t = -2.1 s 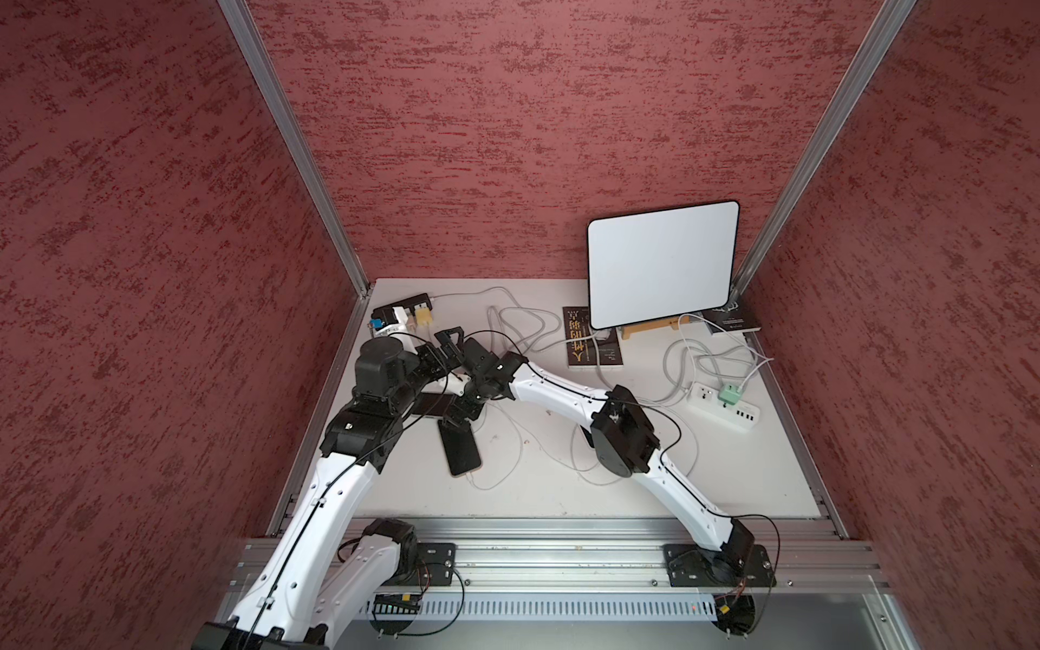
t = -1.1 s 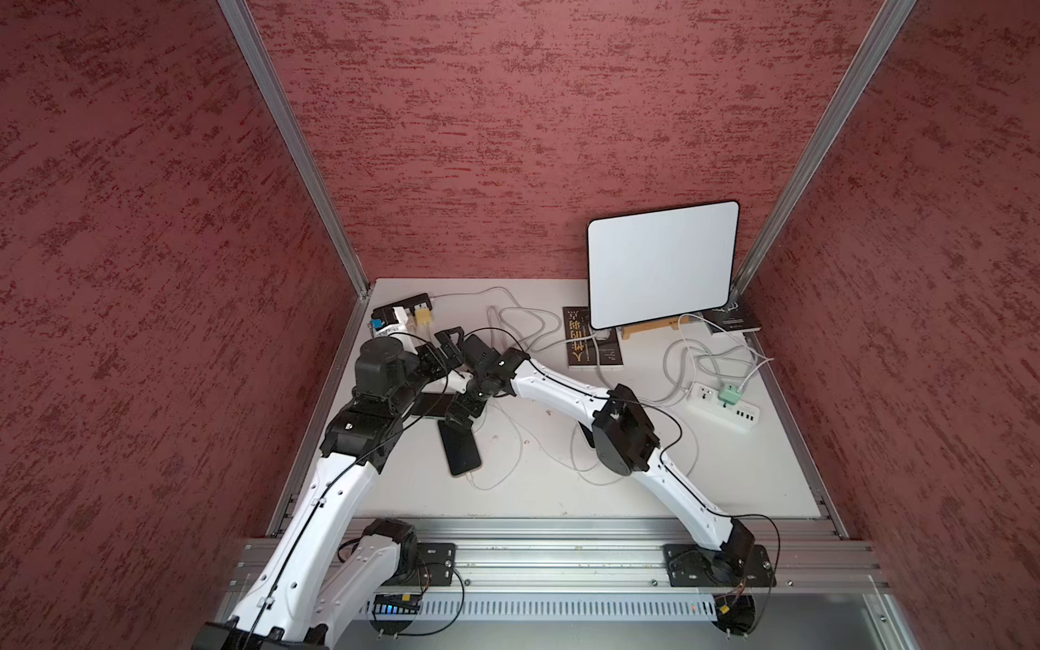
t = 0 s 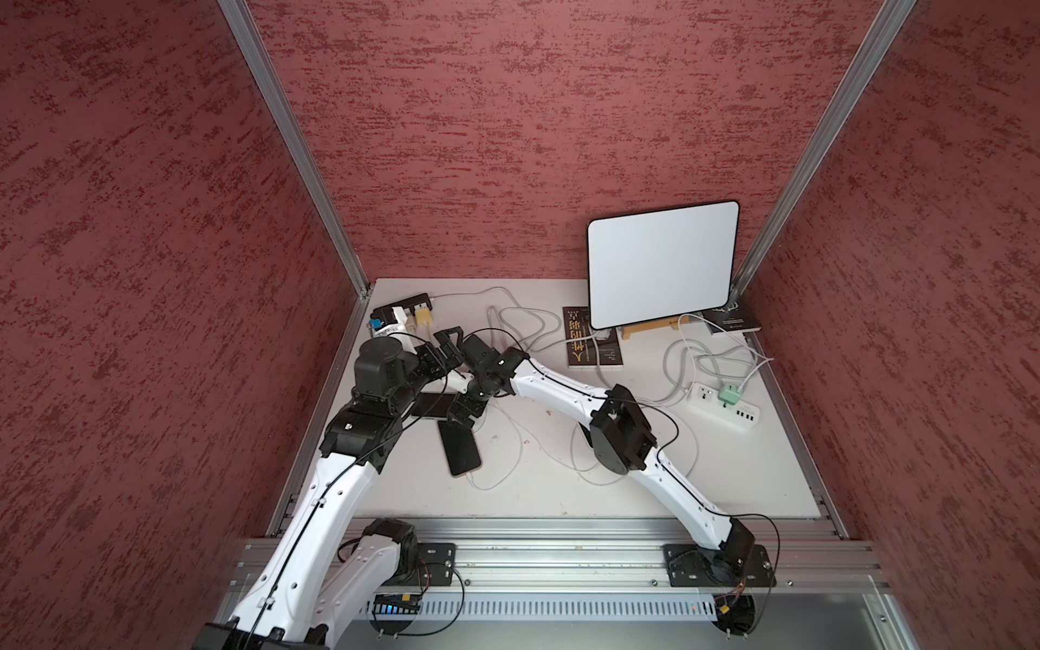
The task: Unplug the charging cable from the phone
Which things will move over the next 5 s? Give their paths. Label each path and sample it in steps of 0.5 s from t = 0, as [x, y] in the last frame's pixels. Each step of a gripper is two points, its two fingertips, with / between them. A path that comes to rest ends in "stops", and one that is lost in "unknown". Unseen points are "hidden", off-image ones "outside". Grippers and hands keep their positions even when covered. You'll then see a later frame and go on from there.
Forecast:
phone with pink case: [434, 405] [436, 406] [437, 407] [449, 401] [478, 395] [517, 392] stops
robot's left gripper: [427, 347]/[461, 330] [427, 347]/[461, 331] [426, 347]/[460, 331] [425, 348]/[459, 331] [424, 346]/[458, 330] [423, 345]/[456, 329] [421, 345]/[454, 328] [416, 359]/[450, 338] [447, 402]/[487, 386] [441, 445]/[482, 428] [439, 449]/[477, 430]
robot's right gripper: [452, 420]/[467, 391] [453, 422]/[467, 395] [453, 421]/[465, 398] [458, 418]/[473, 397] [490, 408]/[514, 392] [512, 405]/[539, 396] [513, 409]/[540, 400] [512, 411]/[547, 399] [513, 393]/[551, 381] [530, 389]/[568, 377] [533, 394]/[570, 383]

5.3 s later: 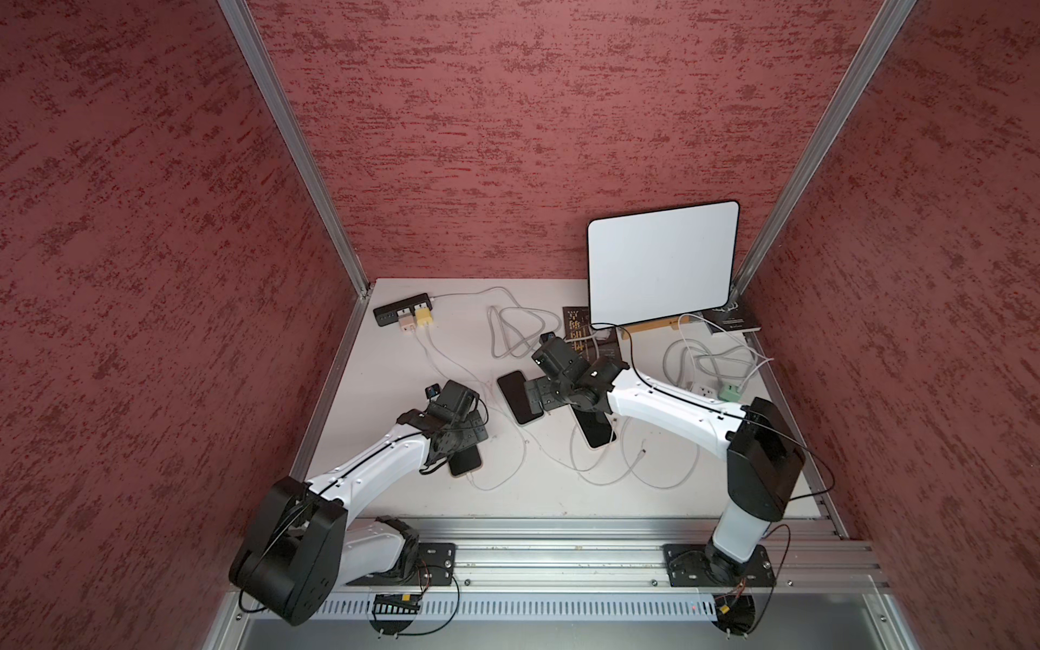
black phone: [460, 442] [460, 442] [460, 442] [459, 441] [458, 427] [459, 411] [460, 402] [459, 397] [456, 396] [449, 398] [442, 405]
robot's left gripper: [440, 448]/[478, 430] [441, 450]/[478, 435] [442, 447]/[474, 434] [443, 445]/[472, 433] [442, 424]/[472, 412] [442, 411]/[472, 398] [444, 398]/[473, 384] [443, 395]/[472, 381] [439, 394]/[468, 379] [427, 393]/[456, 377] [421, 408]/[450, 391]
robot's right gripper: [531, 394]/[569, 382] [530, 394]/[567, 383] [530, 394]/[567, 383] [528, 396]/[565, 385] [523, 421]/[552, 409] [499, 443]/[520, 427] [478, 465]/[495, 445] [475, 452]/[484, 443] [479, 448]/[479, 448] [482, 455]/[484, 453] [478, 463]/[492, 448]

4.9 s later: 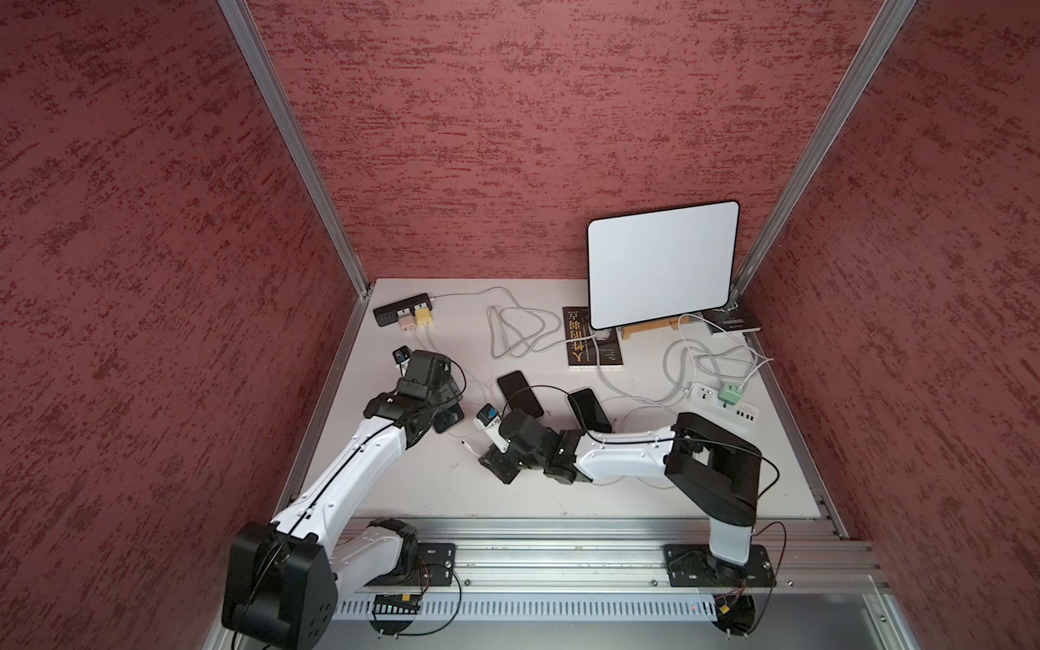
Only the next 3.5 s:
robot's left gripper: [421, 401]/[450, 385] [423, 427]/[451, 410] [427, 427]/[454, 410] [424, 419]/[459, 399] [411, 382]/[446, 365] [401, 366]/[439, 357] [407, 364]/[443, 361] [416, 360]/[452, 361]
robot's right gripper: [480, 462]/[490, 451] [474, 460]/[499, 437] [495, 437]/[526, 416] [547, 390]/[583, 377] [613, 361]/[652, 357] [653, 364]/[691, 364] stops

